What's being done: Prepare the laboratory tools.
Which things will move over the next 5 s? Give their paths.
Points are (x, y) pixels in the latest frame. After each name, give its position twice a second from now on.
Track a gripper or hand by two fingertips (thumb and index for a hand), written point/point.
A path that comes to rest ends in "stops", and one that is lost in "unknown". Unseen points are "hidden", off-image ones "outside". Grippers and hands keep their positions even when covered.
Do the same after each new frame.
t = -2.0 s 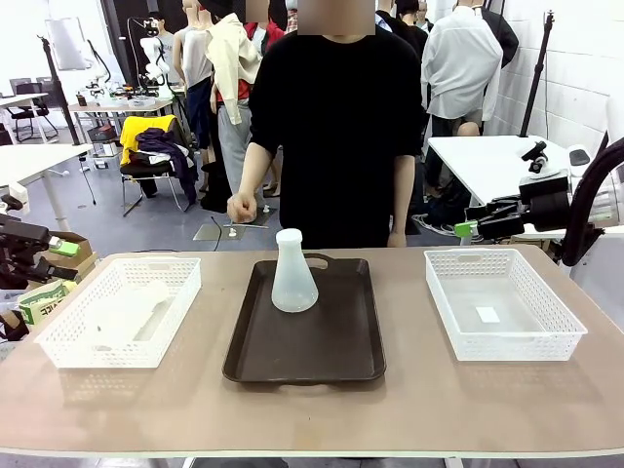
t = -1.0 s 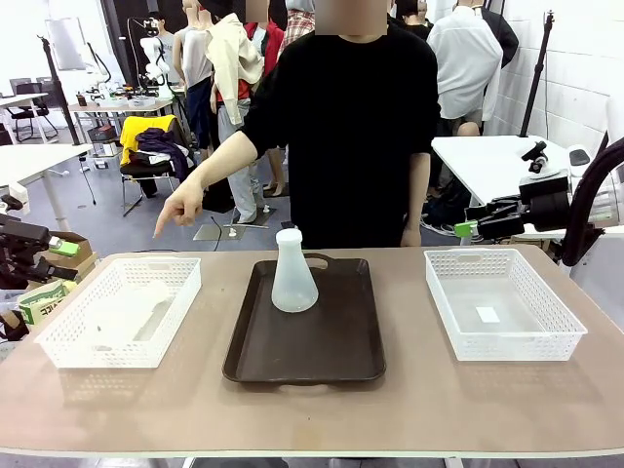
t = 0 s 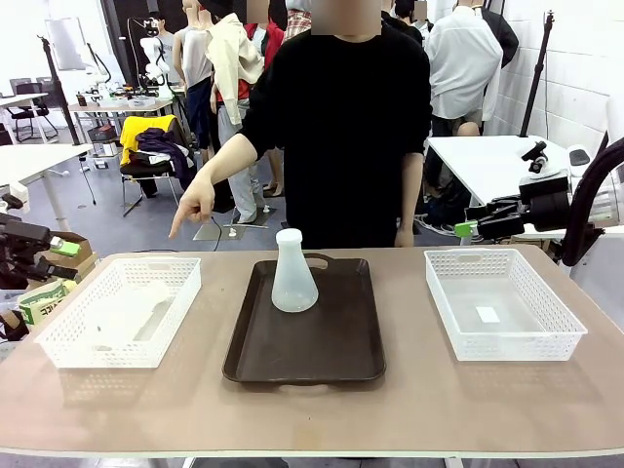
large translucent plastic conical flask: (123, 315) (123, 315) (123, 315) (123, 315) (123, 315) (123, 315) (123, 315) (122, 315) (120, 314) (118, 313) (112, 300)
human hand on the left: (201, 217)/(170, 237) (202, 217)/(172, 237) (203, 216)/(174, 236) (211, 216)/(184, 235) (247, 213)/(233, 223) (265, 221)/(257, 228) (272, 238)/(265, 243) (276, 248)/(270, 253) stops
robot's left gripper: (79, 252)/(77, 274) (130, 225)/(110, 223) (152, 274)/(130, 260) (165, 286)/(140, 274) (173, 295)/(147, 285) (171, 298)/(144, 288) (167, 300)/(143, 290) (163, 301)/(147, 295) stops

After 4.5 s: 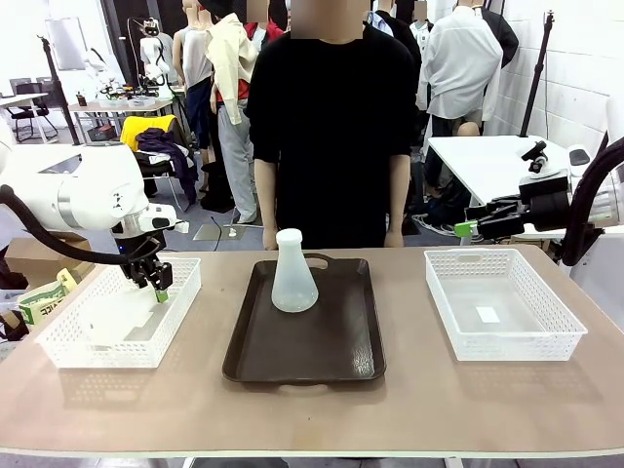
large translucent plastic conical flask: (118, 313) (112, 300) (107, 288) (101, 275) (88, 250) (84, 234) (87, 235) (87, 235) (87, 235) (87, 235) (98, 229)
human hand on the left: (276, 248)/(270, 253) (275, 247)/(269, 253) (274, 247)/(269, 253) (273, 247)/(268, 253) (273, 247)/(268, 253) (274, 247)/(269, 253) (276, 246)/(270, 252) (280, 242)/(274, 249) (284, 239)/(279, 247) (290, 236)/(285, 245) (291, 235)/(286, 244)
human hand on the right: (385, 246)/(391, 254) (384, 245)/(390, 253) (384, 244)/(390, 253) (383, 244)/(389, 253) (384, 244)/(389, 253) (385, 245)/(390, 252) (383, 239)/(389, 247) (369, 215)/(377, 227) (360, 205)/(368, 221) (358, 215)/(365, 238) (355, 221)/(361, 248)
robot's left gripper: (162, 302)/(147, 296) (162, 302)/(147, 296) (164, 285)/(148, 279) (152, 254)/(135, 248) (139, 222)/(122, 216) (133, 203)/(117, 198) stops

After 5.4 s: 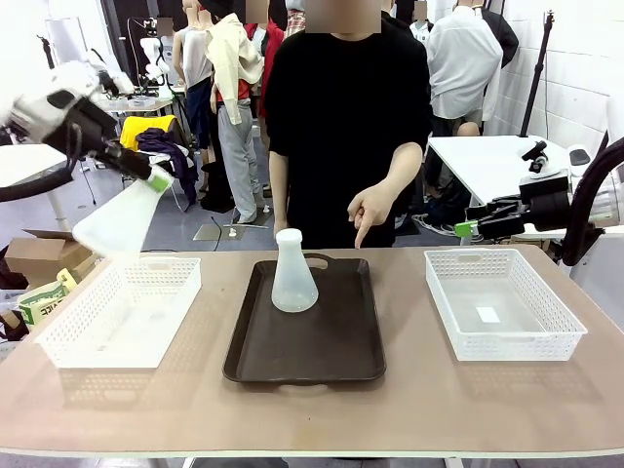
large translucent plastic conical flask: (121, 217) (150, 166) (215, 184) (221, 189) (252, 222) (282, 255) (306, 284) (306, 297) (305, 305) (304, 309) (302, 313)
human hand on the left: (286, 236)/(280, 245) (281, 239)/(276, 247) (279, 241)/(274, 249) (279, 241)/(274, 249) (278, 242)/(273, 249) (277, 242)/(273, 249) stops
human hand on the right: (350, 219)/(357, 248) (349, 218)/(356, 248) (350, 218)/(358, 247) (350, 217)/(358, 246) (350, 218)/(357, 247) (349, 219)/(357, 248) (351, 219)/(358, 245) (358, 214)/(366, 224) (376, 229)/(382, 234) (390, 245)/(395, 253) (389, 245)/(394, 253)
robot's left gripper: (167, 181)/(156, 177) (182, 117)/(186, 115) (232, 144)/(237, 131) (240, 152)/(244, 137) (258, 186)/(264, 172) (311, 239)/(314, 220) (323, 259)/(326, 238) (320, 280)/(323, 260) (316, 278)/(316, 260) (317, 285)/(317, 268) (310, 296)/(312, 269)

